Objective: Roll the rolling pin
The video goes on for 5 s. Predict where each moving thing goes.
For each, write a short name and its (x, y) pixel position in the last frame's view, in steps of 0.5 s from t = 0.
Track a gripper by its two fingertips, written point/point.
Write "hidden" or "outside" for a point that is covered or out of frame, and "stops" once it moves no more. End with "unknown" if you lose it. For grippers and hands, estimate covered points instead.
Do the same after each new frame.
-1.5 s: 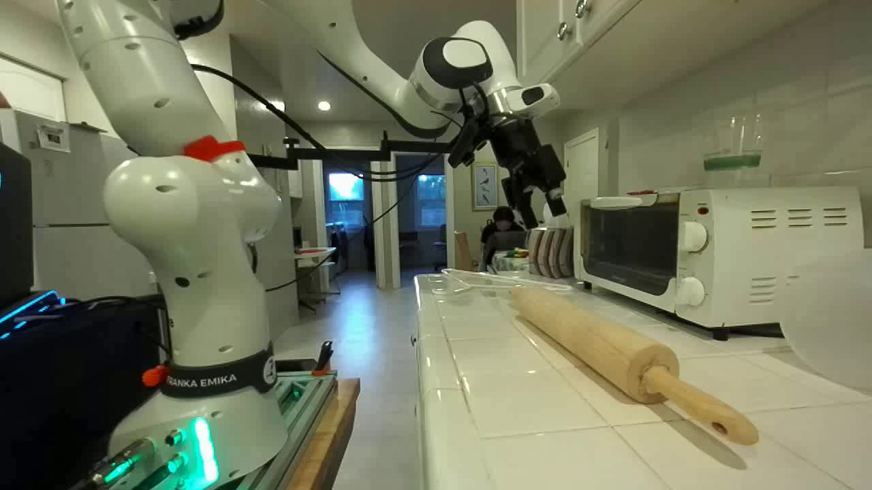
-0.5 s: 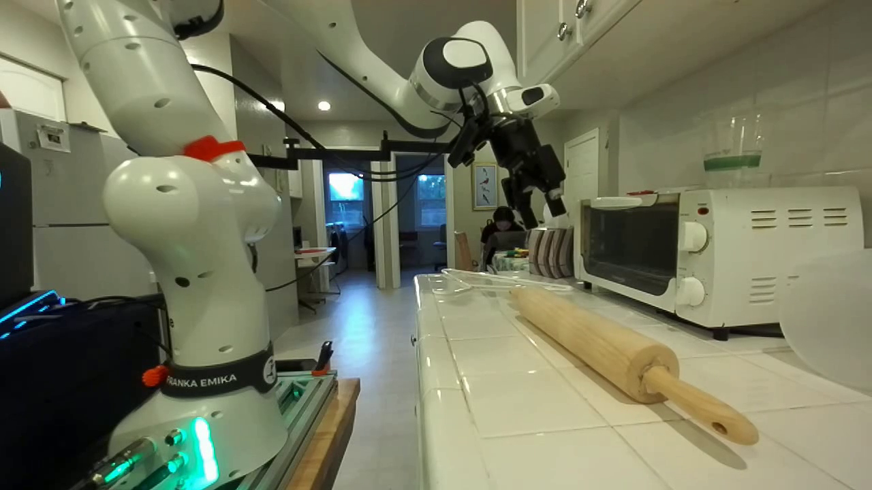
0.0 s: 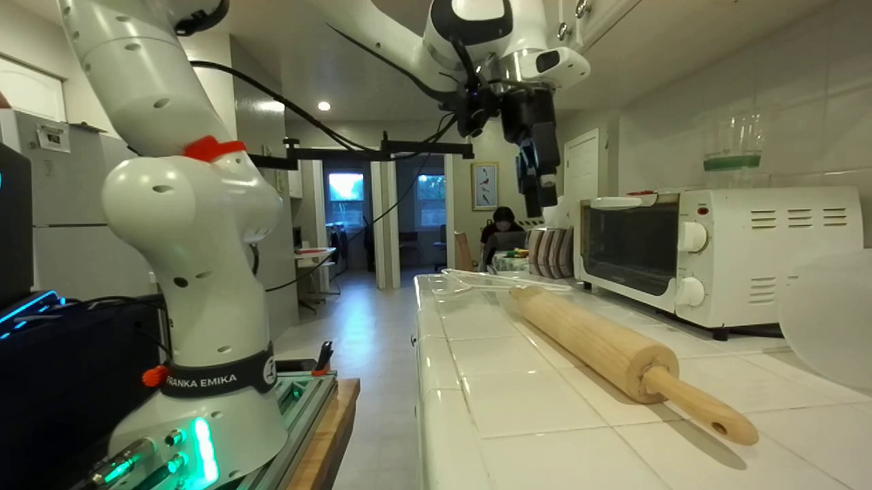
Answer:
wooden rolling pin: (606, 348) (606, 348) (606, 348) (606, 348) (606, 348) (606, 348) (606, 348) (606, 348) (606, 348) (597, 348) (575, 347)
gripper: (551, 205)/(537, 217) (577, 195)/(583, 205) (599, 238)/(632, 236) (618, 239)/(649, 233) (604, 276)/(649, 259) (610, 340)/(677, 311) (646, 385)/(720, 351) (675, 404)/(755, 376) (671, 429)/(735, 417) (684, 434)/(711, 429) (666, 425)/(690, 421)

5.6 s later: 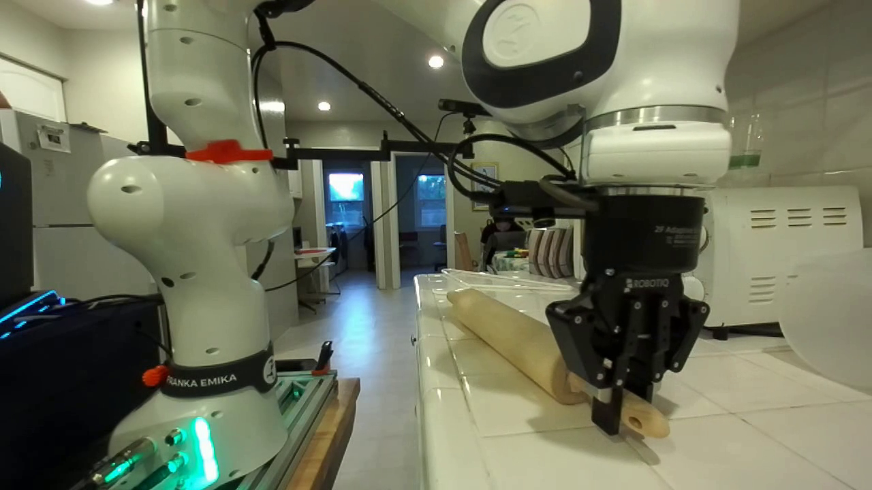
wooden rolling pin: (533, 350) (517, 349) (501, 347) (543, 342) (602, 339) (647, 337) (650, 337) (633, 339) (589, 348) (544, 358) (512, 365)
gripper: (604, 431)/(629, 426) (534, 434)/(561, 429) (555, 426)/(581, 421) (614, 417)/(637, 412) (690, 410)/(711, 405) (758, 405)/(779, 400) (774, 399)/(793, 395) (745, 407)/(764, 403) (691, 424)/(712, 419) (631, 445)/(657, 440) (589, 463)/(618, 457)

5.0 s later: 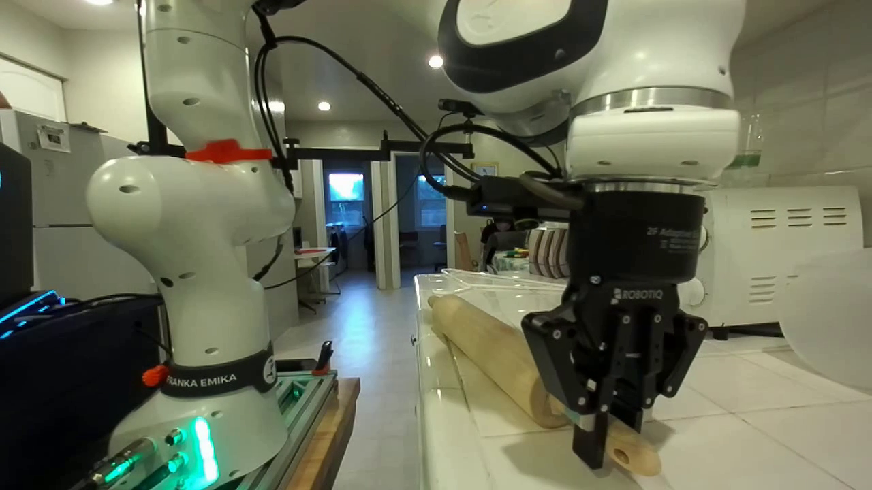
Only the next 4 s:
wooden rolling pin: (512, 365) (531, 357) (574, 350) (629, 342) (661, 332) (664, 338) stops
gripper: (589, 463)/(618, 457) (616, 446)/(641, 439) (678, 429)/(699, 421) (752, 412)/(770, 405) (790, 393)/(807, 386) (787, 410)/(808, 402) (777, 392)/(832, 369) (768, 319)/(814, 299) (679, 189)/(698, 195)

